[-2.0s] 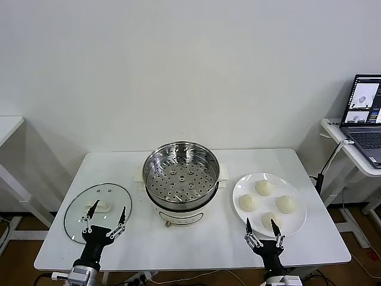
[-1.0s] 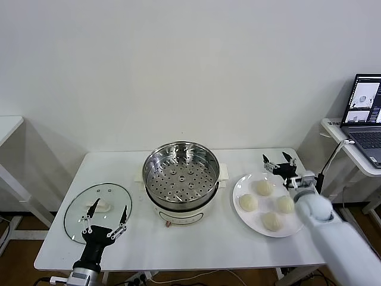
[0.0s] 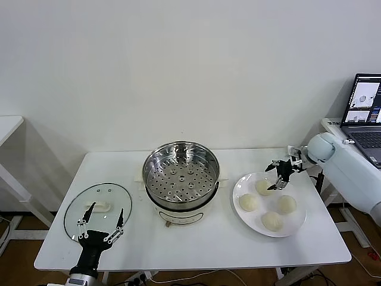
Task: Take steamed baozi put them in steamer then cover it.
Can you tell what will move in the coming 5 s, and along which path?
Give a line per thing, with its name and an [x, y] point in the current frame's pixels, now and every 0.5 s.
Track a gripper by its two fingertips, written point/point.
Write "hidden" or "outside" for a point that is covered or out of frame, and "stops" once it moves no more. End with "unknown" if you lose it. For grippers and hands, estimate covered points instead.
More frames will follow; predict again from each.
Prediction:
white baozi: [264, 188] [264, 188] [264, 188] [263, 181] [233, 145] [200, 145] [186, 153] [183, 157] [180, 161] stops
robot's right gripper: [269, 173]/[271, 192] [267, 176]/[271, 194] [264, 180]/[267, 196] [255, 167]/[261, 182] [215, 138]/[229, 148] [185, 145]/[203, 149] [175, 158]/[192, 160] [171, 163]/[191, 165] [185, 151]/[207, 155] [226, 156]/[242, 173] [245, 179]/[254, 198]

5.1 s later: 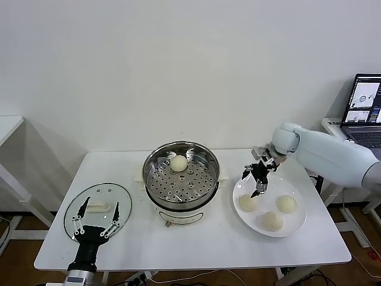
white baozi: [248, 203] [249, 201] [249, 200] [233, 194] [206, 185] [179, 176] [165, 177] [163, 181] stops
robot's left gripper: [87, 197]/[118, 202] [85, 197]/[116, 202] [85, 197]/[115, 201] [87, 193]/[117, 198] [88, 192]/[119, 197] [87, 191]/[118, 196] [85, 192]/[116, 196] [85, 191]/[116, 195] [88, 190]/[119, 195] [88, 193]/[119, 198] [89, 195]/[119, 200]
robot's right gripper: [247, 183]/[255, 201] [248, 193]/[254, 211] [251, 195]/[256, 209] [242, 163]/[249, 178] [200, 148]/[209, 162] [171, 163]/[180, 178] [161, 172]/[170, 187] [165, 165]/[175, 184] [223, 154]/[235, 173] [264, 188]/[275, 208] [268, 206]/[279, 227]

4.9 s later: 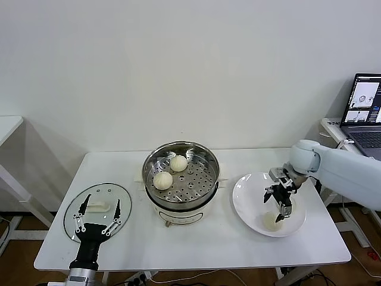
white baozi: [272, 221] [272, 221] [270, 215] [246, 205] [217, 194] [188, 183] [188, 188] stops
robot's right gripper: [268, 204]/[279, 224] [269, 210]/[279, 230] [269, 207]/[276, 223] [237, 158]/[248, 172] [190, 162]/[209, 168] [179, 187]/[198, 184] [180, 194]/[200, 189] [178, 186]/[201, 181] [224, 147]/[243, 162] [272, 170]/[281, 190] [285, 191]/[291, 211]

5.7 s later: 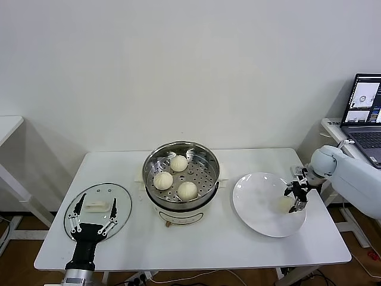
white baozi: [286, 204] [276, 184] [243, 158] [216, 155] [202, 164] [202, 170] stops
robot's left gripper: [83, 194]/[115, 198] [84, 192]/[116, 197] [86, 191]/[117, 196] [84, 191]/[116, 195] [83, 190]/[115, 195] [82, 191]/[114, 195] [81, 190]/[114, 194] [77, 185]/[109, 191] [80, 179]/[107, 188] [84, 185]/[101, 198] [87, 199]/[96, 212]
robot's right gripper: [287, 196]/[292, 213] [279, 179]/[284, 194] [238, 144]/[245, 159] [208, 146]/[216, 160] [201, 158]/[209, 172] [200, 163]/[209, 176] [198, 162]/[208, 179] [184, 144]/[192, 164] [209, 92]/[195, 112] [265, 115]/[243, 123] [279, 146]/[256, 149]

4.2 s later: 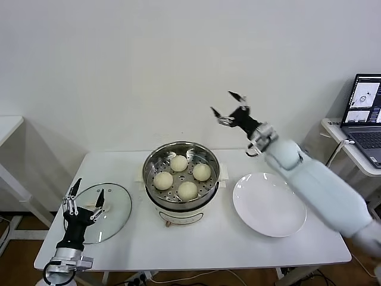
glass lid with white handle: [98, 213] [98, 213] [98, 213] [98, 213] [98, 213] [97, 212] [94, 210] [89, 192] [100, 167] [140, 166] [173, 166]
robot's left gripper: [80, 178]/[104, 189] [86, 192]/[99, 205] [87, 199]/[96, 212] [88, 194]/[96, 207] [89, 190]/[97, 202] [93, 189]/[98, 199] [95, 193]/[96, 196] [80, 178]/[81, 179] [90, 136]/[92, 137] [147, 137]/[149, 139] [170, 141]/[171, 144]
robot's right gripper: [236, 93]/[217, 108] [273, 131]/[250, 137] [279, 153]/[256, 156] [280, 162]/[257, 165] [280, 164]/[257, 167] [281, 164]/[257, 166] [279, 162]/[256, 165] [278, 161]/[255, 164] [279, 162]/[256, 164] [277, 165]/[254, 167] [277, 166]/[254, 168]

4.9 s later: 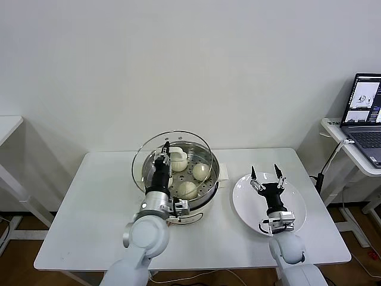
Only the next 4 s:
glass lid with white handle: [172, 165] [177, 168] [182, 171] stops
robot's left gripper: [167, 141]/[168, 143] [179, 144]/[179, 146] [182, 149]/[183, 151] [181, 149]/[181, 151] [180, 149]/[181, 152] [178, 145]/[180, 158] [165, 145]/[172, 162] [121, 150]/[143, 165] [91, 170]/[118, 176]
robot's right gripper: [277, 165]/[254, 167] [277, 167]/[254, 169] [277, 167]/[254, 169] [277, 167]/[254, 169] [277, 166]/[254, 169] [276, 166]/[253, 169] [278, 168]/[255, 170] [281, 175]/[258, 175] [278, 186]/[255, 185]

